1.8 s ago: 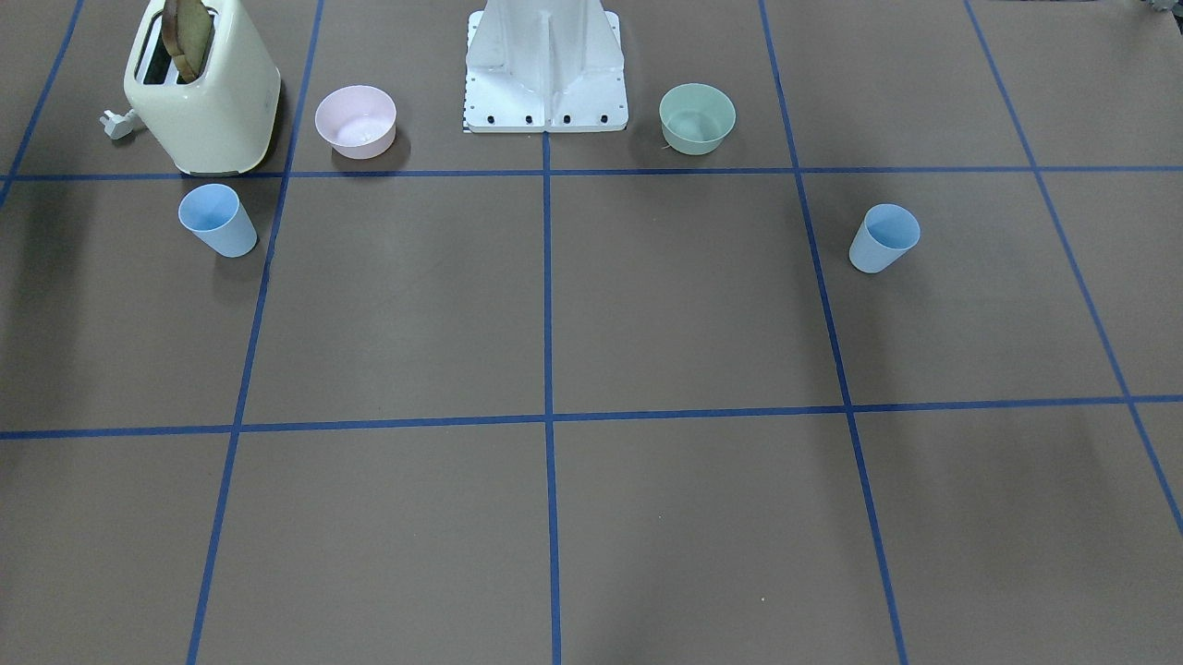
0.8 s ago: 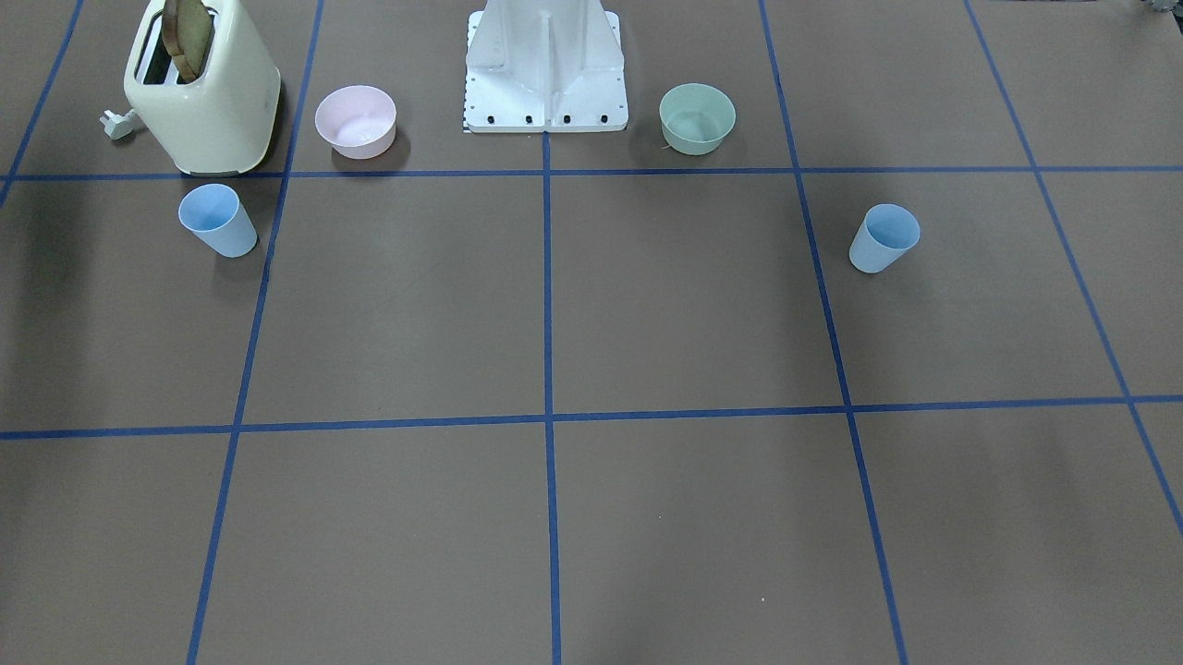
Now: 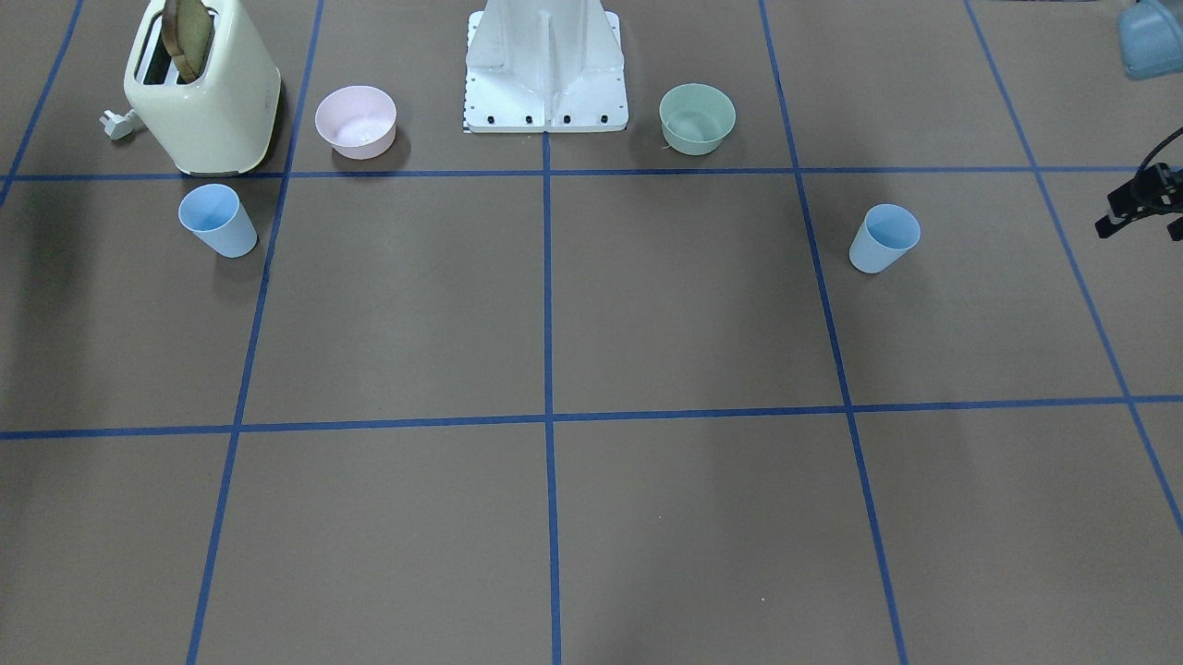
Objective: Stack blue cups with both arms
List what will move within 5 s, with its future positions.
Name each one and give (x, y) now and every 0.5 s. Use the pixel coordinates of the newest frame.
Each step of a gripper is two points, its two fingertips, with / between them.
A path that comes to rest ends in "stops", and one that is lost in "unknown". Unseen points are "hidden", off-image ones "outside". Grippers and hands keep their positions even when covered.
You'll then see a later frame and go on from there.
light blue cup: (884, 238) (884, 238) (884, 238) (884, 238) (884, 238) (884, 238) (884, 238) (884, 238) (867, 240) (847, 243) (776, 271)
robot's left gripper: (1168, 235)/(1101, 232) (1061, 244)/(1001, 241) (1017, 245)/(959, 242) (986, 242)/(929, 236) (959, 239)/(904, 230) (940, 238)/(898, 231) (922, 238)/(906, 235) (921, 240)/(908, 238) (910, 238)/(909, 238) (878, 239)/(877, 239) (811, 259)/(810, 259)

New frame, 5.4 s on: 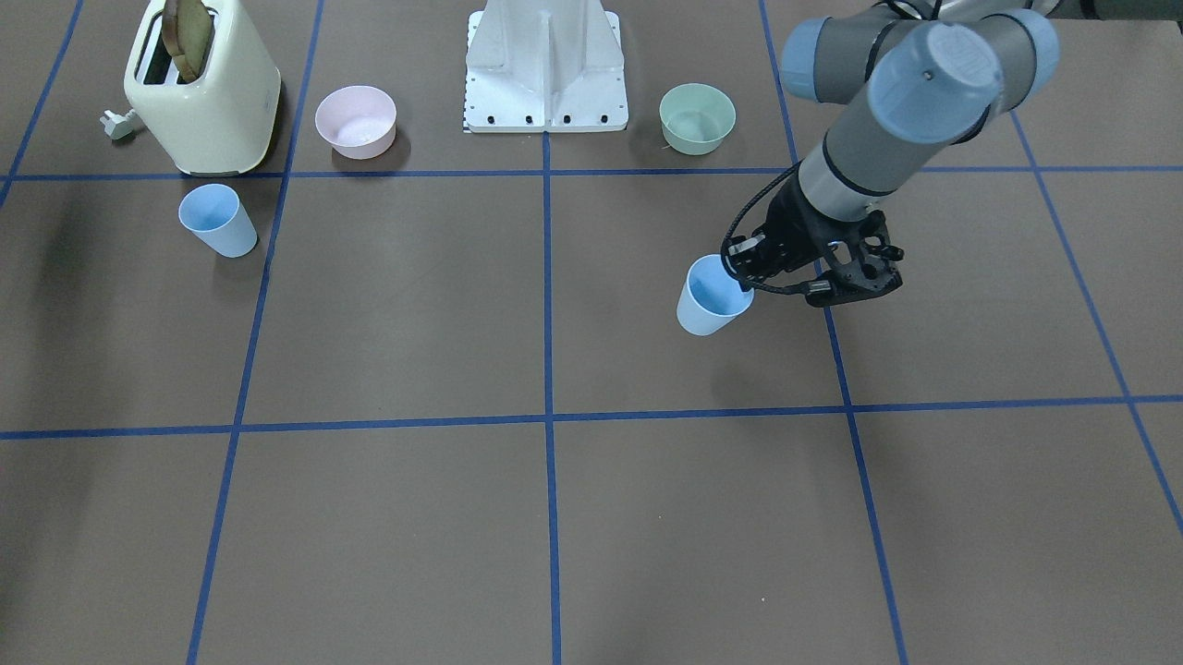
light blue cup: (713, 296) (653, 299) (593, 302) (550, 305) stops
robot's left gripper: (745, 284)/(744, 284) (642, 289)/(640, 289) (589, 289)/(587, 289) (580, 295)/(578, 296) (587, 296)/(571, 298) (617, 285)/(554, 288) (706, 282)/(637, 283) (829, 314)/(753, 313) (868, 321)/(792, 318) (874, 322)/(798, 319) (882, 324)/(806, 320)
robot's right gripper: outside (14, 315)/outside (94, 274)/(17, 313) (122, 256)/(48, 299) (124, 255)/(51, 297) (134, 246)/(63, 286) (160, 220)/(95, 260) (181, 215)/(120, 255) (202, 211)/(152, 248) (206, 208)/(160, 244) (214, 211)/(177, 240)

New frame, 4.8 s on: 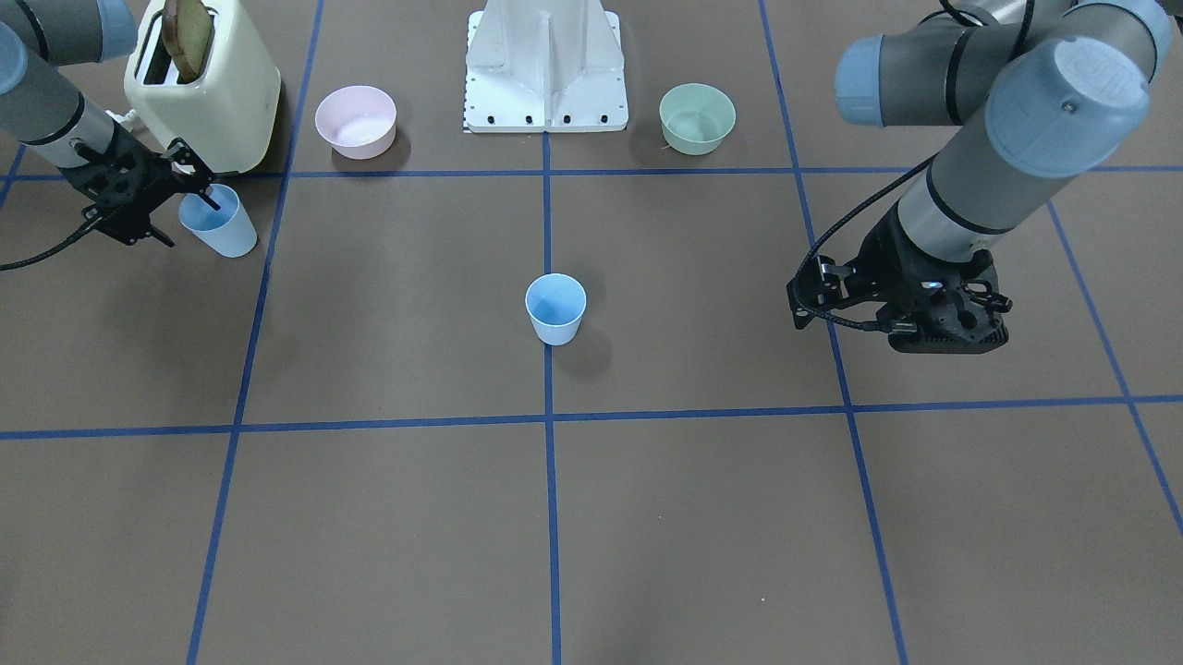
light blue cup: (218, 220) (222, 218) (231, 222) (250, 239) (269, 256) (346, 265) (456, 270) (522, 283) (536, 282) (545, 279) (553, 279)
robot's left gripper: (877, 323)/(800, 320) (884, 324)/(808, 320) (885, 324)/(809, 320) (885, 324)/(809, 320) (889, 321)/(813, 318) (898, 318)/(822, 314) (910, 321)/(834, 315) stops
robot's right gripper: (213, 208)/(171, 242) (210, 216)/(182, 238) (193, 230)/(191, 231) (187, 240)/(185, 241) (217, 268)/(215, 269) (311, 274)/(309, 275) (419, 274)/(417, 275) (491, 286)/(489, 287) (516, 284)/(514, 284) stops

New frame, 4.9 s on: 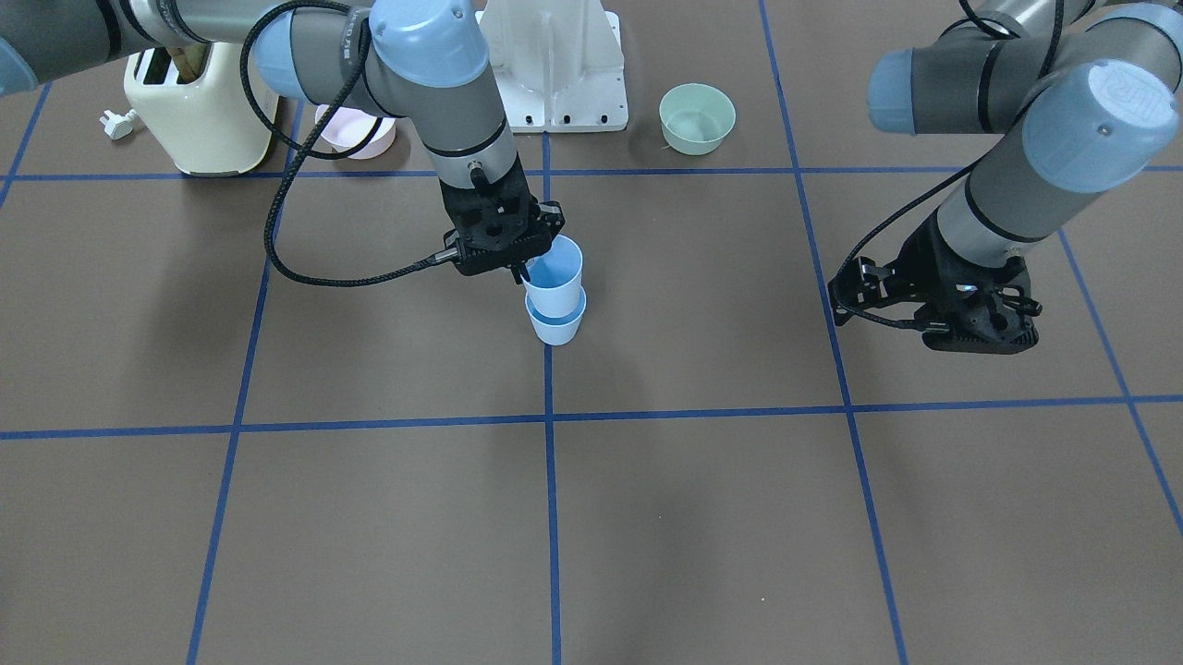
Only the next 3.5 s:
light blue cup: (553, 277) (553, 287) (554, 296) stops
robot's left gripper: (914, 322)/(840, 317) (915, 322)/(841, 317) (921, 323)/(845, 318) (968, 332)/(889, 325) (1085, 343)/(1000, 331) outside/(1137, 329) outside outside
robot's right gripper: (521, 280)/(519, 280) (534, 273)/(509, 281) (553, 261)/(484, 281) (480, 307)/(399, 323) (296, 373)/(200, 387) (89, 393)/outside outside outside

